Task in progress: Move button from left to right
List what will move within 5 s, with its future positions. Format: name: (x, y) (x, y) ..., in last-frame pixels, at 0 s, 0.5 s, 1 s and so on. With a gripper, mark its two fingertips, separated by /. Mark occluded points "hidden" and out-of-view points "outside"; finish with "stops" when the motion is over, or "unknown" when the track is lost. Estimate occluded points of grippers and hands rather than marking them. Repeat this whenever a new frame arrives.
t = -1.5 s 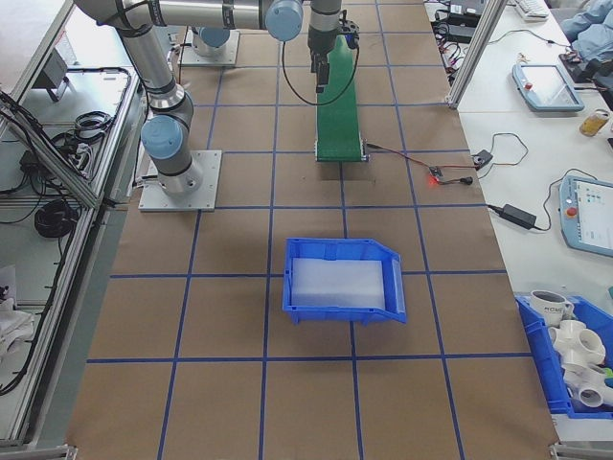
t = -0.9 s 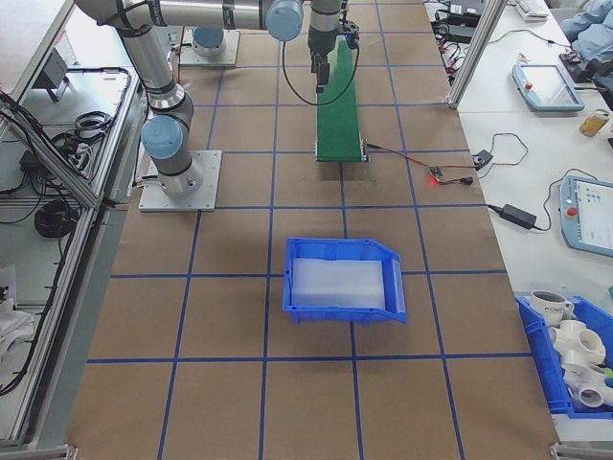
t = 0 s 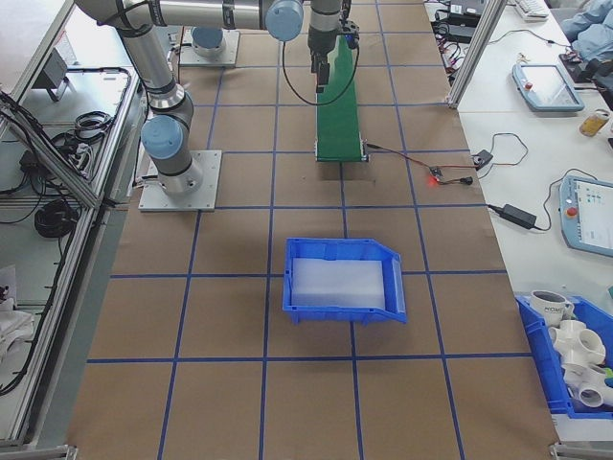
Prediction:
green push button with white base: hidden (343, 51) (343, 52) (343, 53) (344, 55) (345, 58) hidden hidden hidden hidden (347, 99)
black two-finger gripper: (321, 92)/(316, 74) (321, 92)/(316, 74) (321, 92)/(316, 74) (321, 92)/(316, 74) (321, 92)/(316, 74) (321, 93)/(316, 75) (328, 97)/(321, 80) (340, 105)/(329, 87) (348, 109)/(336, 93) (351, 109)/(339, 94) (354, 108)/(343, 96)

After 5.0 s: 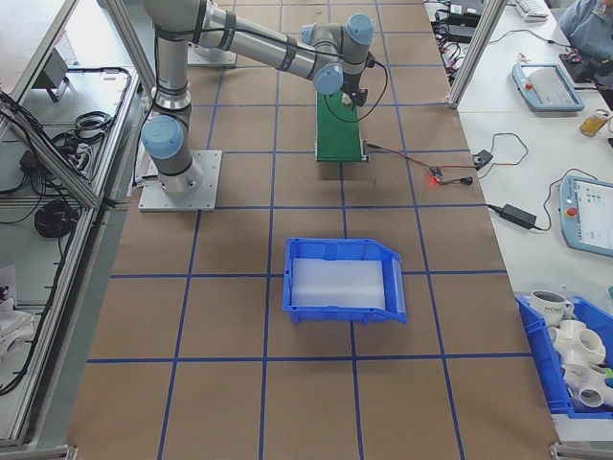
green push button with white base: (347, 99) (348, 106) (350, 114) (354, 120) (366, 124) (364, 156) (351, 207) (339, 257) hidden (340, 279) (340, 279)
black two-finger gripper: (354, 108)/(343, 96) (355, 113)/(344, 103) (355, 118)/(346, 110) (359, 123)/(350, 117) (371, 130)/(361, 125) (369, 161)/(358, 158) (357, 209)/(346, 207) (345, 258)/(334, 257) (346, 278)/(334, 277) (354, 275)/(324, 269) (357, 228)/(323, 218)

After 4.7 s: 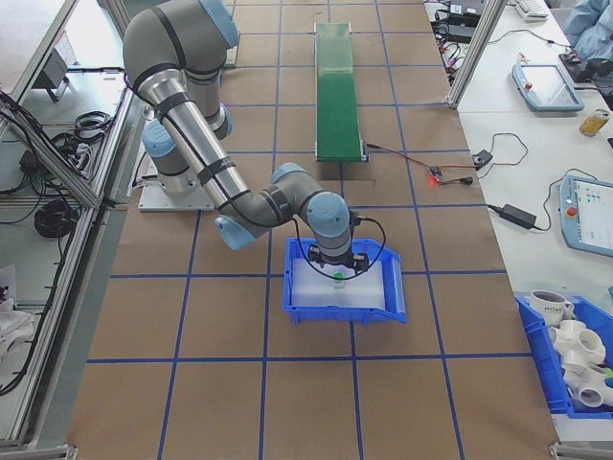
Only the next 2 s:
black two-finger gripper: (356, 274)/(321, 265) (357, 207)/(324, 197) (357, 140)/(327, 128) (343, 103)/(322, 89) (326, 74)/(314, 57)

